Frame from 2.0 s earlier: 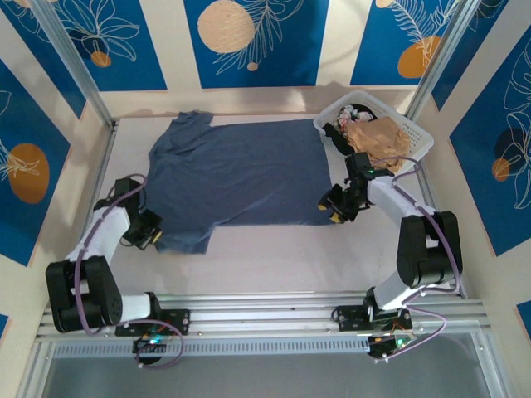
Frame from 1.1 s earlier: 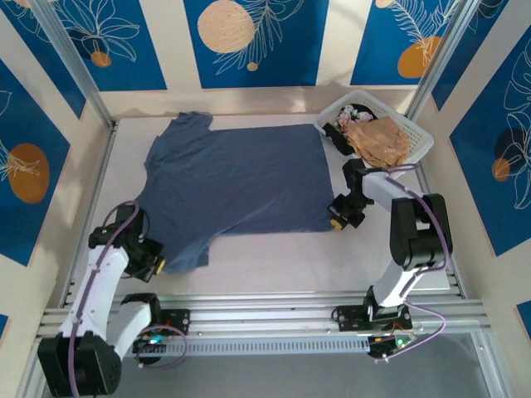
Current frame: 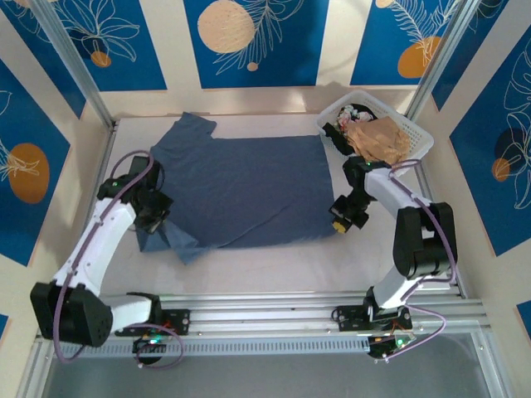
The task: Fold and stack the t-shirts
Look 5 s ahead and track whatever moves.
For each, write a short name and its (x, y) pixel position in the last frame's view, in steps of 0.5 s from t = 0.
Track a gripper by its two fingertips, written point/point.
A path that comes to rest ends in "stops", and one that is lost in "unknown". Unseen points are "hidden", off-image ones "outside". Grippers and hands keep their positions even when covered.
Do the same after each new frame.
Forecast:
blue t-shirt: (231, 192) (231, 185) (232, 178) (232, 175) (232, 174) (232, 174) (232, 179) (232, 194) (231, 200) stops
robot's left gripper: (163, 218)/(163, 218) (163, 185)/(163, 185) (162, 166)/(162, 166) (162, 163)/(162, 163) (160, 164)/(160, 164) (144, 186)/(153, 178) (158, 208)/(160, 206) (156, 225)/(157, 224) (159, 233)/(166, 222) (184, 238)/(190, 226) (191, 229)/(194, 224)
robot's right gripper: (339, 229)/(339, 229) (335, 207)/(336, 207) (335, 197)/(335, 198) (334, 194)/(335, 194) (331, 187)/(332, 188) (330, 184)/(342, 192) (320, 204)/(325, 206) (318, 209)/(322, 211) (304, 219)/(315, 223) (286, 203)/(296, 209) (287, 207)/(297, 213)

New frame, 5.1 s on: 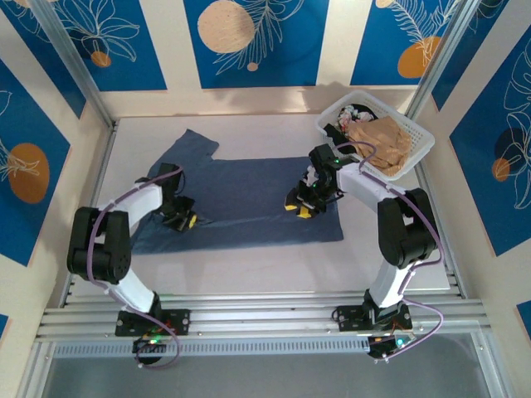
blue t-shirt: (231, 200) (231, 200) (231, 200) (231, 200) (231, 200) (231, 200) (231, 201) (229, 206) (229, 212) (229, 215) (230, 218)
robot's left gripper: (193, 223)/(193, 223) (202, 202)/(202, 202) (215, 196)/(215, 196) (197, 193)/(209, 189) (186, 189)/(188, 188) (178, 187)/(190, 181) (153, 226)/(160, 219) (143, 250)/(149, 244) (126, 246)/(134, 237) (171, 149)/(182, 141) (179, 145)/(189, 137)
robot's right gripper: (288, 208)/(297, 213) (288, 207)/(298, 213) (289, 207)/(299, 212) (290, 208)/(300, 213) (292, 209)/(301, 215) (302, 211)/(312, 217) (317, 218)/(324, 223) (320, 230)/(328, 234) (316, 233)/(329, 239) (300, 169)/(312, 175) (300, 167)/(311, 174)

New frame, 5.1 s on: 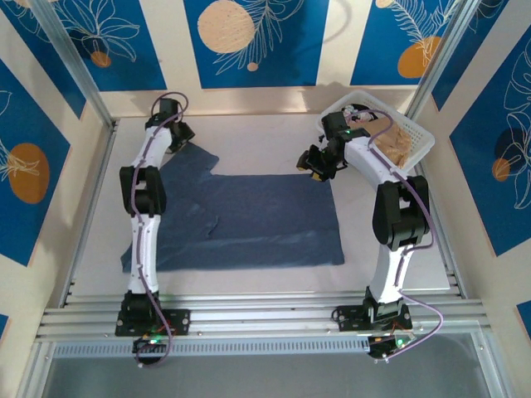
blue t-shirt: (230, 219) (230, 219) (230, 219) (230, 220) (230, 220) (230, 220) (232, 222) (235, 226) (235, 232) (234, 237) (234, 238)
robot's left gripper: (180, 145)/(190, 136) (184, 147)/(191, 142) (187, 147)/(187, 147) (186, 151)/(186, 151) (189, 154)/(189, 154) (189, 154)/(189, 154) (179, 171)/(179, 171) (161, 196)/(161, 196) (147, 222)/(147, 222) (140, 237)/(140, 237) (142, 255)/(142, 255)
robot's right gripper: (300, 169)/(311, 175) (300, 168)/(310, 175) (307, 169)/(316, 175) (318, 169)/(329, 177) (322, 171)/(332, 177) (324, 172)/(329, 174) (322, 174)/(322, 174) (328, 179)/(328, 179) (335, 201)/(336, 201) (336, 216)/(337, 216) (339, 218)/(339, 218)

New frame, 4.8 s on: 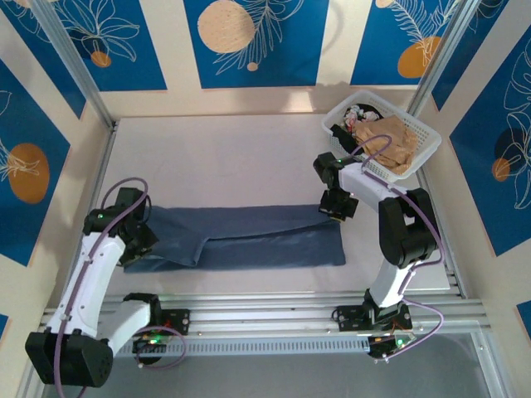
blue t-shirt: (234, 238) (234, 239) (234, 239) (233, 239) (233, 240) (235, 237) (238, 223) (240, 216) stops
robot's left gripper: (141, 252)/(141, 252) (143, 259)/(143, 259) (143, 260)/(143, 260) (129, 251)/(140, 241) (149, 214)/(154, 209) (139, 231)/(141, 229) (149, 203)/(153, 199) (152, 233)/(162, 223) (157, 251)/(167, 242) (158, 258)/(167, 251) (166, 248)/(166, 248)
robot's right gripper: (339, 217)/(340, 217) (339, 223)/(340, 223) (338, 221)/(347, 224) (329, 213)/(336, 216) (313, 212)/(318, 214) (315, 209)/(321, 212) (318, 198)/(323, 201) (304, 185)/(314, 190) (300, 190)/(310, 196) stops

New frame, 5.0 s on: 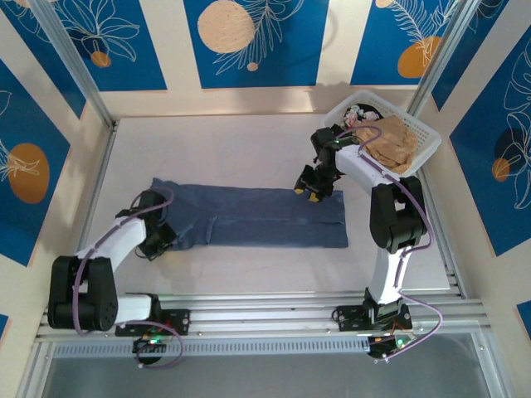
blue t-shirt: (240, 216) (239, 218) (239, 220) (239, 220) (239, 220) (241, 220) (241, 220) (241, 220) (242, 218) (248, 211) (254, 205)
robot's left gripper: (167, 249)/(167, 249) (161, 252)/(161, 252) (174, 253)/(174, 253) (177, 246)/(177, 246) (189, 245)/(189, 245) (179, 225)/(179, 225) (166, 229)/(166, 229) (154, 231)/(154, 231) (145, 226)/(157, 222) (166, 229)/(173, 223) (186, 207)/(190, 204)
robot's right gripper: (299, 192)/(309, 197) (298, 192)/(307, 197) (297, 192)/(307, 197) (297, 194)/(307, 199) (297, 194)/(307, 199) (297, 194)/(307, 199) (297, 195)/(307, 200) (299, 200)/(309, 205) (307, 204)/(316, 209) (321, 197)/(330, 201) (325, 209)/(333, 213)

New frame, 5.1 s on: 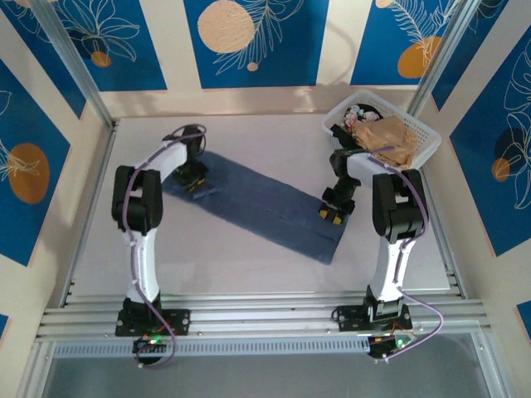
blue t-shirt: (255, 204) (263, 197) (263, 199) (264, 200) (264, 200) (264, 200) (264, 199) (262, 192) (261, 186) (262, 181) (262, 175)
robot's left gripper: (192, 189)/(197, 184) (239, 145)/(245, 139) (237, 141)/(250, 130) (221, 237)/(237, 229) (234, 280)/(250, 273) (238, 280)/(239, 279) (238, 280)/(238, 280) (237, 271)/(237, 271) (237, 221)/(237, 221) (238, 182)/(238, 182) (229, 182)/(243, 171)
robot's right gripper: (325, 218)/(333, 222) (281, 256)/(291, 261) (279, 227)/(291, 237) (305, 236)/(317, 244) (300, 254)/(312, 261) (293, 268)/(305, 273) (295, 278)/(296, 278) (293, 272)/(294, 272) (289, 221)/(289, 221) (285, 183)/(285, 184) (279, 163)/(291, 172)

